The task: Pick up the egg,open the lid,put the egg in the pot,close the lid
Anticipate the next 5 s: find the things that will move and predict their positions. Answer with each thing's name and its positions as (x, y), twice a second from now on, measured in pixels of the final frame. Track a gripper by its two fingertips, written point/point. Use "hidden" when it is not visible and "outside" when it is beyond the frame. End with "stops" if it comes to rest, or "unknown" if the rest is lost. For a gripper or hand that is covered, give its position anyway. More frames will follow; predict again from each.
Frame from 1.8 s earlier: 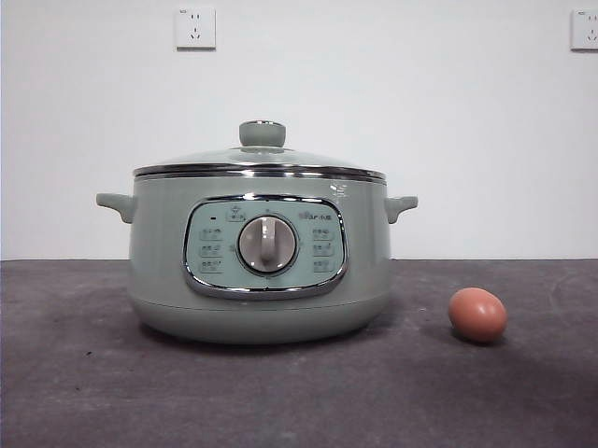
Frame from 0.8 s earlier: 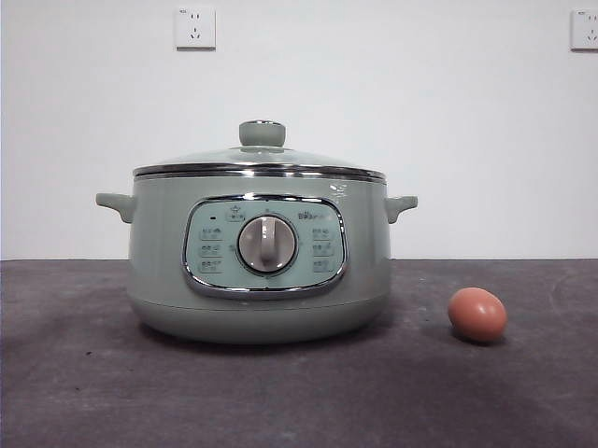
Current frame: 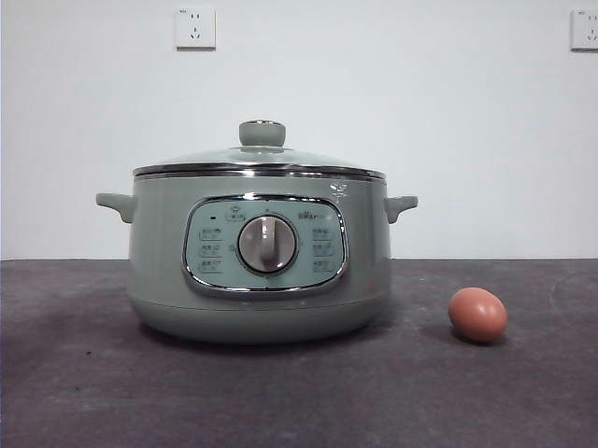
brown egg: (477, 315) (477, 315) (477, 315) (477, 315) (477, 315) (499, 215) (558, 48) (583, 7) stops
left gripper: outside outside outside outside outside outside (163, 40)/(223, 0) (225, 141)/(288, 123) (243, 139)/(304, 124) (244, 141)/(286, 134) (243, 134)/(284, 127)
right gripper: outside outside outside (452, 268)/(533, 282) (449, 311)/(505, 312) (475, 211)/(526, 207) outside outside outside outside outside

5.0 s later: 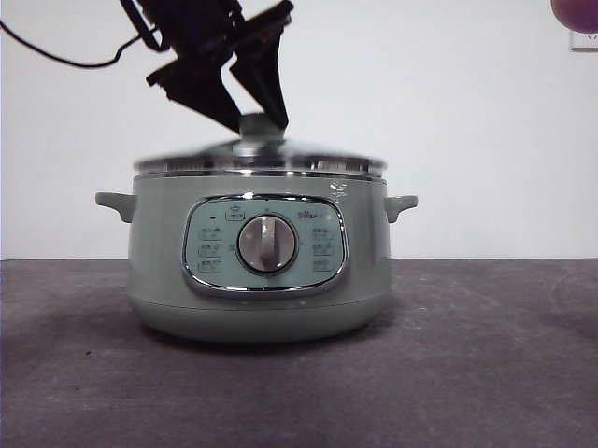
brown egg: (581, 6) (471, 9) (287, 157) hidden hidden hidden hidden hidden hidden hidden hidden
glass pot lid with green knob: (261, 150) (202, 0) hidden hidden hidden (179, 23) (223, 87) (244, 127) (257, 141) (264, 149) (261, 153)
left gripper: (243, 133)/(284, 127) outside outside outside outside outside (227, 72)/(269, 74) (235, 99)/(277, 100) (244, 115)/(287, 114) (248, 128)/(290, 124) (245, 137)/(287, 132)
right gripper: outside outside (230, 175)/(266, 181) (225, 238)/(278, 242) (311, 63)/(387, 62) outside outside outside outside outside outside

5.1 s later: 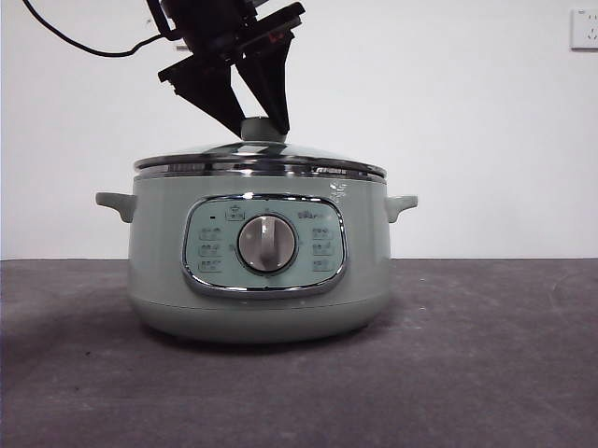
left gripper: (245, 138)/(286, 133) (242, 140)/(295, 125) (222, 118)/(288, 96) outside outside outside outside outside outside outside outside

